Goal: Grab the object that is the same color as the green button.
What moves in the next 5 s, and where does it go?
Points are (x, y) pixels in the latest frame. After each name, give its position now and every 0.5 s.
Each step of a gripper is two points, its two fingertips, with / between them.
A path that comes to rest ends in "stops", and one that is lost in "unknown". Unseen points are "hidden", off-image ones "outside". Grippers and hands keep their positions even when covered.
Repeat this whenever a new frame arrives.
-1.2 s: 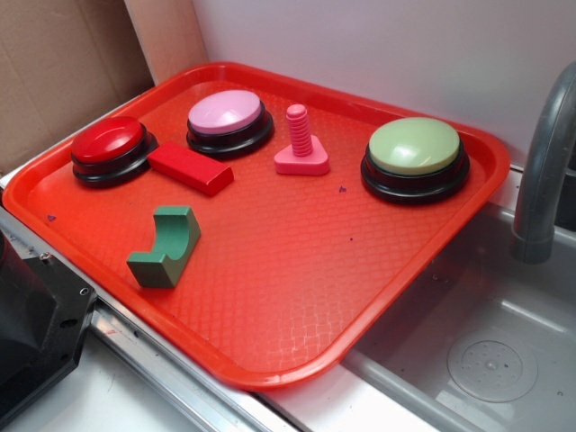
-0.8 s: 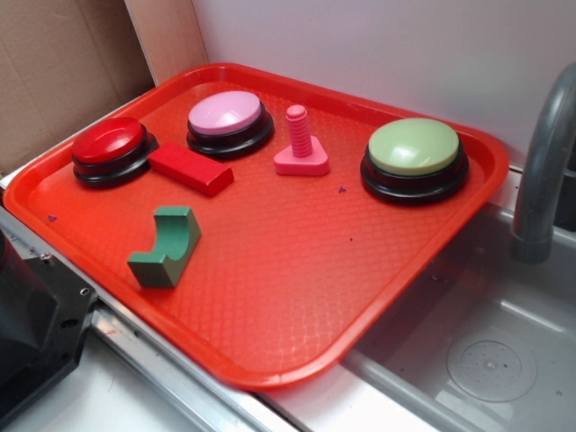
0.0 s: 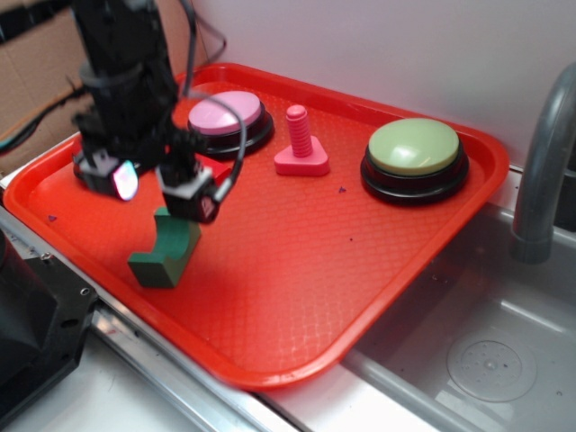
green arch block: (167, 248) (190, 235) (203, 234) (193, 242) (193, 242) (188, 243) (187, 243) stops
robot's right gripper: (126, 196)/(190, 211) (147, 233)/(206, 244) (169, 232)/(228, 251) (167, 197)/(228, 213) (176, 252)/(232, 271) (173, 247)/(205, 260) (166, 139)/(182, 146) (167, 166)/(194, 182) (168, 227)/(208, 256) (187, 245)/(215, 267) (187, 251)/(207, 267)

